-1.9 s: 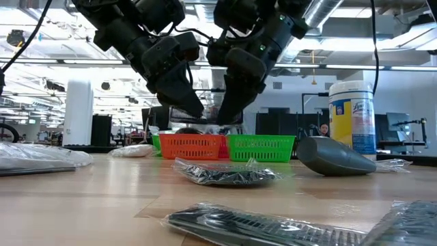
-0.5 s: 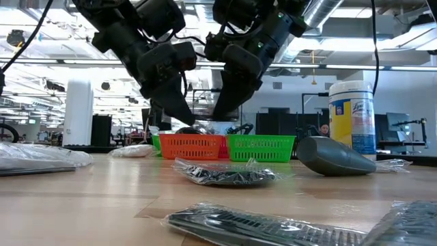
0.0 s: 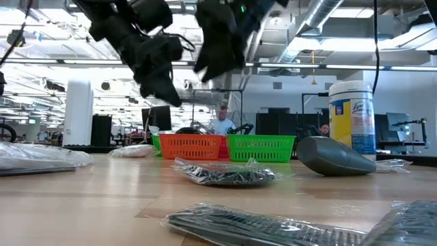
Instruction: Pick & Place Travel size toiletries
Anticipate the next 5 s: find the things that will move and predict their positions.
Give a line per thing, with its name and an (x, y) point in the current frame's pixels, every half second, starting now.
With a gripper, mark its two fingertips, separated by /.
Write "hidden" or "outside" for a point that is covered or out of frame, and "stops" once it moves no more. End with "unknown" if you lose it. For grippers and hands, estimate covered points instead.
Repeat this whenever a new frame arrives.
black comb in clear wrapper: (195, 98) (206, 87) (230, 89) (243, 101) (238, 119) (235, 131) hidden hidden hidden hidden hidden
robot's left gripper: (180, 106)/(181, 106) (184, 96)/(184, 96) (228, 91)/(228, 91) (241, 109)/(241, 109) (229, 122)/(229, 122) (231, 137)/(231, 136) (229, 137)/(231, 136) (228, 130)/(232, 128) (234, 99)/(237, 97) (238, 79)/(241, 76) (212, 81)/(215, 76)
robot's right gripper: (197, 74)/(204, 82) (206, 14)/(214, 28) outside outside outside outside/(268, 1) outside/(268, 1) outside/(268, 1) outside/(268, 0) outside/(267, 1) outside/(243, 10)

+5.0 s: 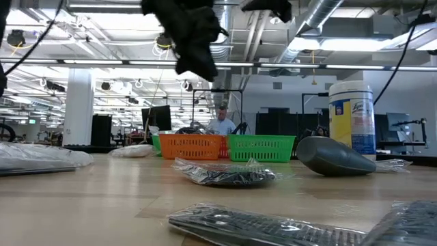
thin flat black comb: (24, 172) (24, 172) (24, 172) (24, 172) (24, 172) (24, 172) (24, 172) (38, 172) (92, 169) (124, 169) (159, 169)
robot's left gripper: (212, 81)/(215, 76) (146, 90)/(148, 81) (20, 120)/(20, 120) outside outside (39, 112)/(39, 112) (4, 151)/(4, 151) (22, 176)/(22, 176) (124, 160)/(124, 160) (168, 176)/(168, 176) (201, 163)/(201, 163)
robot's right gripper: outside/(243, 10) outside/(213, 3) outside/(191, 1) outside/(190, 1) outside outside outside outside outside outside outside

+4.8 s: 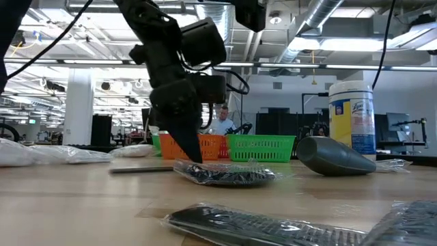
robot's left gripper: (199, 165)/(199, 165) (205, 135)/(205, 135) (163, 121)/(163, 121) (129, 133)/(129, 133) (137, 131)/(137, 131) (140, 130)/(140, 130) (126, 147)/(126, 147) (134, 142)/(134, 142) (134, 142)/(134, 142) (126, 178)/(126, 178) (137, 180)/(137, 180)
robot's right gripper: outside outside/(209, 4) outside/(225, 27) (221, 0)/(227, 34) (218, 14)/(225, 44) (226, 38)/(235, 68) (204, 5)/(213, 41) outside/(210, 24) outside/(217, 23) outside/(228, 42) (229, 12)/(237, 56)

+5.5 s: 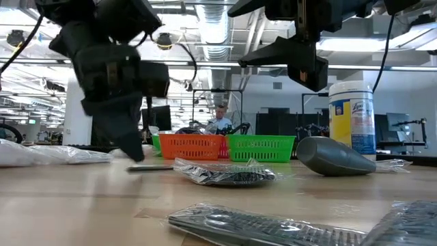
robot's left gripper: (141, 161)/(141, 161) (163, 117)/(163, 117) (165, 113)/(165, 113) (167, 112)/(167, 112) (178, 111)/(178, 111) (193, 110)/(193, 110) (197, 108)/(197, 108) (199, 106)/(199, 106) (200, 106)/(200, 106) stops
robot's right gripper: (232, 20)/(242, 63) (234, 20)/(244, 66) (296, 93)/(304, 124) (342, 104)/(343, 114) (351, 124)/(349, 126) (358, 145)/(355, 146) (356, 147)/(353, 148) (343, 147)/(340, 148) (349, 147)/(344, 148) (345, 146)/(334, 149) (369, 164)/(357, 165)

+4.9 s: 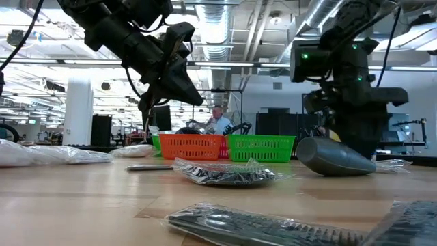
robot's right gripper: (365, 162)/(353, 162) (359, 164)/(350, 165) (347, 163)/(341, 164) (330, 154)/(327, 155) (322, 153)/(317, 154) (326, 157)/(320, 158) (324, 160)/(319, 161) (325, 161)/(321, 161) (328, 162)/(324, 161) (325, 163)/(321, 163) (336, 172)/(331, 171)

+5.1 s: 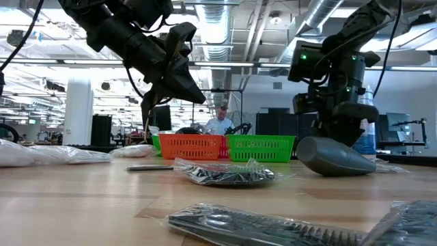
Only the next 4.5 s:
small toiletry in clear wrapper: hidden hidden (334, 139) (310, 117) (295, 96) (295, 109) (286, 126) (295, 133) (302, 131) (299, 133)
robot's left gripper: (204, 102)/(204, 102) (205, 102)/(205, 102) (205, 101)/(205, 101) (205, 101)/(205, 101) (205, 103)/(205, 103) (205, 103)/(205, 103) (199, 101)/(199, 101) (197, 104)/(197, 104) stops
robot's right gripper: (336, 172)/(331, 171) (336, 170)/(334, 170) (335, 147)/(334, 147) (311, 118)/(310, 119) (290, 96)/(291, 96) (295, 115)/(296, 115) (285, 131)/(286, 131) (293, 131)/(293, 132) (304, 134)/(303, 134) (298, 136)/(297, 137)

